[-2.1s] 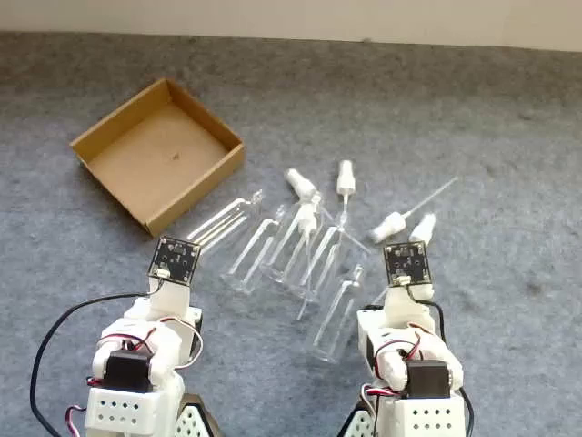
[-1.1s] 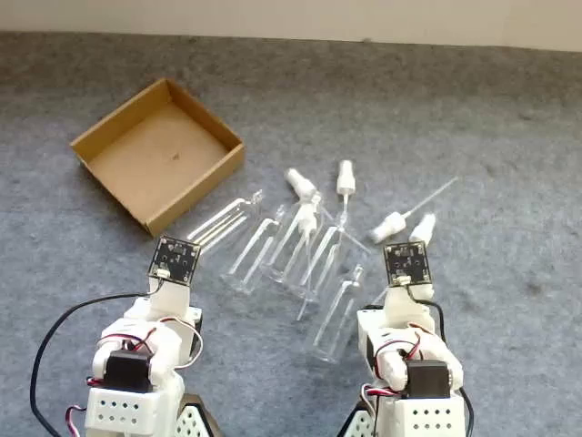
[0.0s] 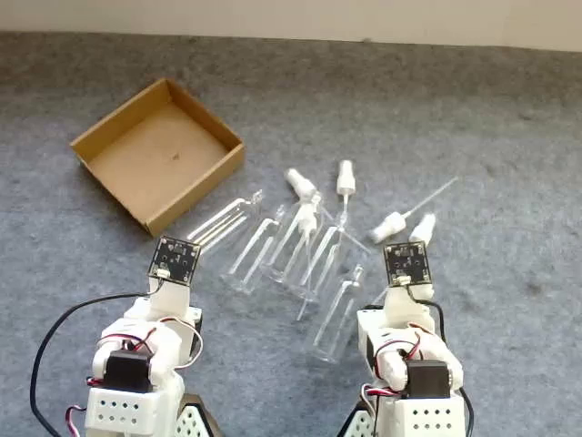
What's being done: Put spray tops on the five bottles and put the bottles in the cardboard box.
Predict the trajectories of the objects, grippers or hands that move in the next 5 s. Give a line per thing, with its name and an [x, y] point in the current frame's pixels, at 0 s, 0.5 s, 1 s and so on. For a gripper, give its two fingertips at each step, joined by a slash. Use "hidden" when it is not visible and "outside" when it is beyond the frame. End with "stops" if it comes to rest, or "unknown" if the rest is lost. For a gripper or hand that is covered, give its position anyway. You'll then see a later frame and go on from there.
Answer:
clear plastic bottle: [255, 251] [255, 251] [255, 251] [255, 251] [255, 251] [255, 251] [255, 251] [255, 251] [261, 254] stops
left gripper: [171, 302]/[178, 304] [171, 302]/[178, 304] [171, 302]/[178, 304] [147, 270]/[155, 272] [150, 260]/[162, 267] [169, 256]/[188, 270] [186, 233]/[215, 253] [202, 205]/[244, 231] [207, 211]/[247, 240] [209, 220]/[244, 253] [207, 226]/[239, 257]

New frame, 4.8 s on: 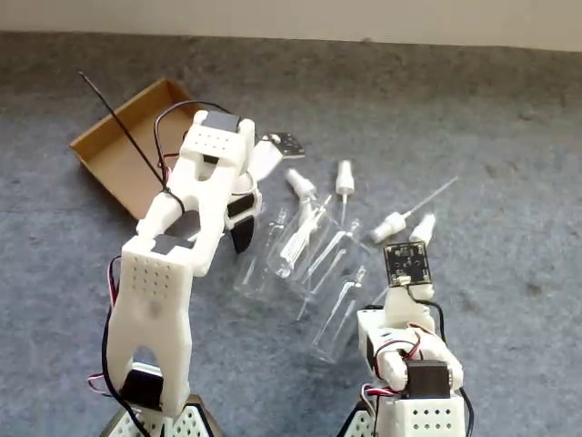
clear plastic bottle: [222, 231] [216, 247] [209, 263] [206, 272] [222, 251] [206, 243] [198, 237] stops
left gripper: [209, 221]/[239, 253] [203, 234]/[239, 264] [197, 247]/[239, 275] [191, 249]/[238, 285] [200, 231]/[247, 271] [185, 222]/[238, 242] [174, 221]/[231, 230] [180, 219]/[235, 229] stops
right gripper: [387, 303]/[394, 303] [387, 303]/[394, 303] [387, 303]/[394, 303] [387, 303]/[394, 303] [400, 291]/[407, 292] [426, 279]/[433, 280] [434, 264]/[447, 266] [429, 244]/[452, 248] [417, 236]/[450, 245] [410, 233]/[445, 245] [409, 234]/[438, 246]

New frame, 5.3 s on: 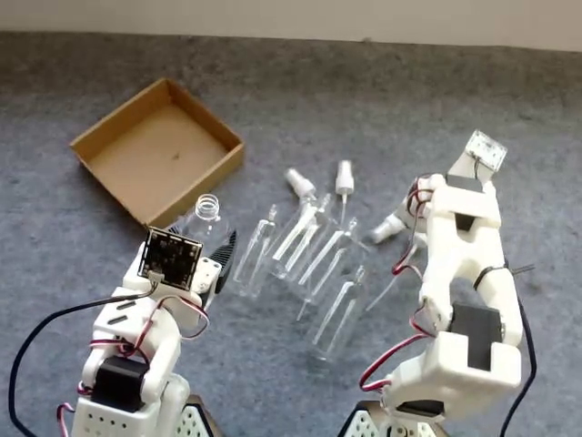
clear plastic bottle: [200, 237] [200, 237] [214, 241] [256, 264] [288, 281] [302, 283] [308, 289] [311, 292] [312, 292] [313, 292] [308, 290]
white spray top with tube: [411, 248] [418, 254] hidden [418, 167] [415, 167] [404, 171] [372, 184] [354, 193] [366, 194] [365, 188] [350, 190]
left gripper: [176, 221]/[236, 229] [176, 221]/[236, 229] [193, 227]/[251, 237] [237, 247]/[291, 268] [278, 256]/[325, 287] [302, 254]/[345, 288] [306, 261]/[348, 299] [308, 265]/[349, 306] [310, 264]/[351, 304] [310, 265]/[352, 304] [306, 262]/[346, 304]
right gripper: [409, 235]/[433, 246] [416, 239]/[434, 247] [422, 216]/[442, 221] [406, 179]/[437, 182] [393, 160]/[431, 166] [382, 159]/[422, 167] [351, 174]/[390, 176] [335, 183]/[374, 182] [348, 180]/[389, 179] [345, 173]/[387, 173] [331, 177]/[370, 178]

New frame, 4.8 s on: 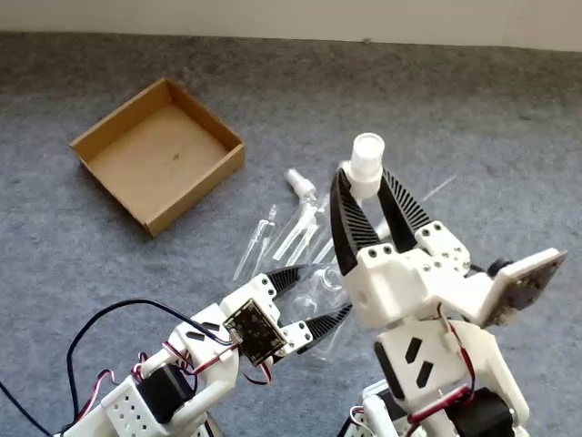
clear plastic bottle: [313, 292] [301, 288] [300, 288] [301, 288] [287, 275] [269, 259] [251, 243] [234, 222] [217, 201] [221, 188] [240, 180]
white spray top with tube: [361, 184] [333, 200] [317, 239] [326, 257] [308, 248] [283, 231] [259, 215] [236, 199] [212, 184] [217, 165] [241, 144]
left gripper: [310, 265]/[352, 304] [301, 258]/[338, 304] [298, 258]/[335, 305] [299, 258]/[335, 304] [278, 248]/[322, 284] [253, 235]/[304, 259] [228, 221]/[287, 235] [208, 202]/[272, 213] [189, 183]/[257, 190] [194, 169]/[263, 174] [217, 158]/[282, 163]
right gripper: [341, 168]/[383, 169] [316, 190]/[352, 190] [301, 234]/[336, 227] [306, 245]/[353, 227] [322, 243]/[359, 228] [341, 236]/[362, 229] [354, 232]/[361, 231] [340, 235]/[347, 235] [326, 239]/[334, 238] [310, 237]/[318, 236] [292, 233]/[300, 230]

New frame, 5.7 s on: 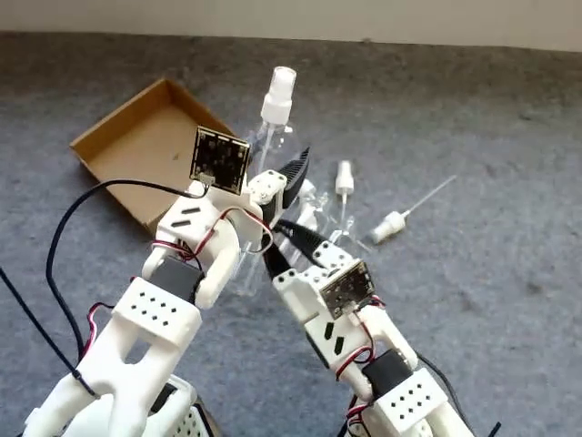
clear plastic bottle: [266, 169] [287, 178] [308, 187] [301, 174] [241, 149] [164, 96] [161, 87] [165, 95] stops
white spray top with tube: [275, 115] [294, 127] [314, 140] [295, 143] [234, 115] [148, 67] [156, 55] [161, 64] [163, 69] [160, 68] [157, 68]
left gripper: [248, 142]/[309, 147] [270, 148]/[331, 157] [291, 155]/[352, 168] [275, 148]/[338, 158] [214, 129]/[277, 130] [135, 83]/[192, 78] [138, 80]/[188, 78] [143, 84]/[189, 84] [147, 88]/[190, 87] [144, 90]/[187, 89] [141, 93]/[186, 92]
right gripper: [267, 226]/[276, 222] [283, 216]/[291, 213] [298, 206]/[306, 203] [315, 200]/[323, 197] [319, 199]/[326, 197] [319, 200]/[326, 198] stops

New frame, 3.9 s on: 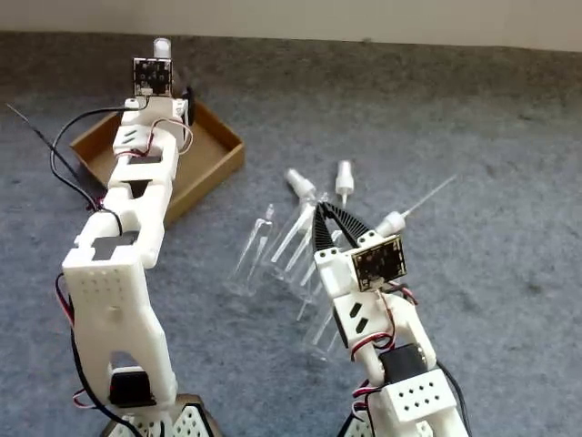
white spray top with tube: [164, 69] [160, 68] [157, 67] [156, 71] [155, 74] stops
left gripper: [147, 87]/[190, 86] [145, 90]/[188, 88] [142, 92]/[185, 90] [138, 99]/[189, 101] [133, 106]/[192, 112] [128, 113]/[194, 121] [120, 128]/[193, 137] [137, 177]/[220, 188] [202, 215]/[285, 238] [253, 225]/[325, 261] [272, 216]/[333, 257]
right gripper: [318, 205]/[326, 203] [318, 205]/[326, 203] [318, 205]/[326, 203] [318, 205]/[326, 203] [318, 205]/[326, 203] [318, 205]/[326, 203] [318, 207]/[325, 205] [317, 215]/[325, 214] [337, 215]/[344, 214] [370, 209]/[377, 209] [376, 209]/[383, 209]

